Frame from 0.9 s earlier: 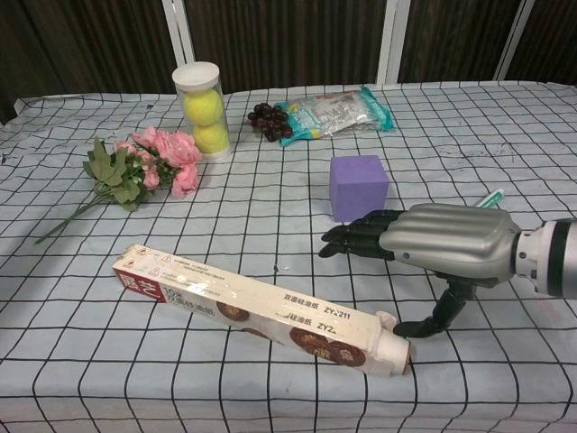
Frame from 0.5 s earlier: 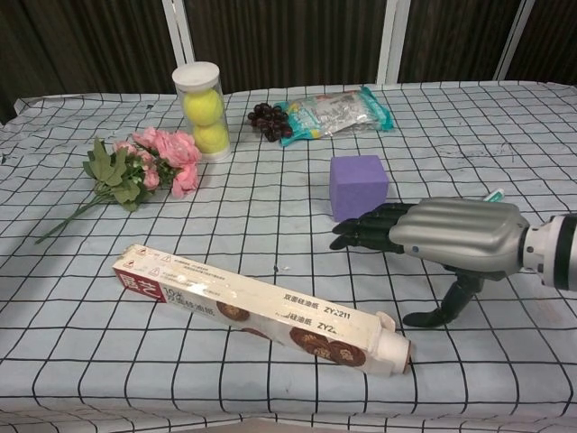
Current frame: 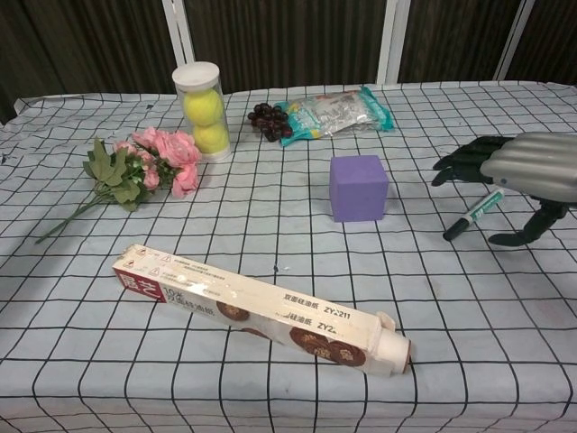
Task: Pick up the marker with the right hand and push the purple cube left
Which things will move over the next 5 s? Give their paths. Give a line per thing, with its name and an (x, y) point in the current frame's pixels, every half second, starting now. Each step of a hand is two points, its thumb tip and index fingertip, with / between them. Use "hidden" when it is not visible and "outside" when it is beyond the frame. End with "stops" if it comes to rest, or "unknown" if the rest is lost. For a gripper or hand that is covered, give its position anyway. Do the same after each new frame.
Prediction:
green and white marker with black cap: (474, 215) (474, 215) (474, 215) (478, 216) (483, 218) (485, 206) (459, 188) (427, 183) (402, 184) (355, 187) (302, 197)
purple cube: (359, 188) (359, 188) (359, 188) (359, 188) (359, 188) (359, 188) (359, 188) (350, 188) (330, 189) (282, 192) (227, 198)
silver and black robot hand: (490, 240)/(433, 184) (490, 224)/(462, 191) (484, 220)/(471, 202) (479, 224)/(473, 210) (479, 226)/(478, 213) (479, 214)/(482, 200) (453, 196)/(458, 183) (420, 191)/(426, 177) (396, 192)/(401, 179) (349, 195)/(356, 181) (298, 206)/(304, 191)

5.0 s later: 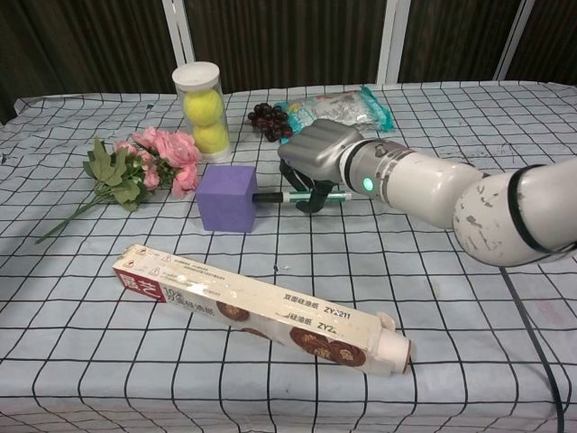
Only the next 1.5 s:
green and white marker with black cap: (302, 197) (378, 175) (432, 199) (423, 200)
silver and black robot hand: (298, 206)/(304, 191) (371, 184)/(377, 170) (426, 207)/(431, 193) (451, 190)/(408, 136)

